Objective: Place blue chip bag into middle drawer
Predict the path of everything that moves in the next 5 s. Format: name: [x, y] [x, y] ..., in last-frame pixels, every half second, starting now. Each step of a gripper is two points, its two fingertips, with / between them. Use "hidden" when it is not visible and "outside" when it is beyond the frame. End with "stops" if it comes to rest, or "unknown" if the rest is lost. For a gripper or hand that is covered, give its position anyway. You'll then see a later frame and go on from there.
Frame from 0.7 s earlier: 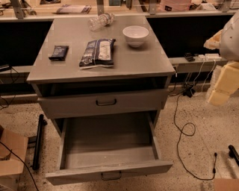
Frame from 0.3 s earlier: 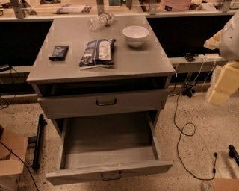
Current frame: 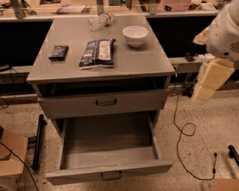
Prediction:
blue chip bag: [98, 54] [98, 54] [98, 54] [98, 54] [98, 54] [98, 54] [98, 54] [98, 54] [93, 54] [89, 55] [89, 53]
robot gripper with yellow fingers: [196, 101]/[194, 41] [168, 92]/[167, 36] [150, 84]/[151, 32] [137, 77]/[140, 28] [126, 75]/[131, 29] [115, 74]/[122, 33] [106, 71]/[112, 38] [103, 72]/[110, 42] [101, 70]/[106, 48] [99, 65]/[103, 52] [101, 57]/[102, 53]

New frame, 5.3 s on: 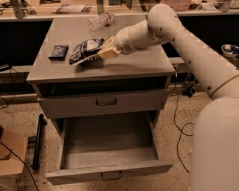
blue chip bag: [87, 51] [90, 57] [94, 64] [97, 73] [96, 79] [101, 112] [103, 132] [103, 145] [103, 159] [106, 161] [109, 159]
robot gripper with yellow fingers: [97, 54]/[100, 49] [103, 55]/[105, 48] [109, 61]/[110, 54] [114, 70]/[115, 62] [115, 80]/[114, 73] [115, 106]/[116, 99] [116, 124]/[117, 117] [115, 139]/[117, 133] [115, 154]/[117, 148] [118, 159]/[120, 153] [120, 158]/[122, 148]

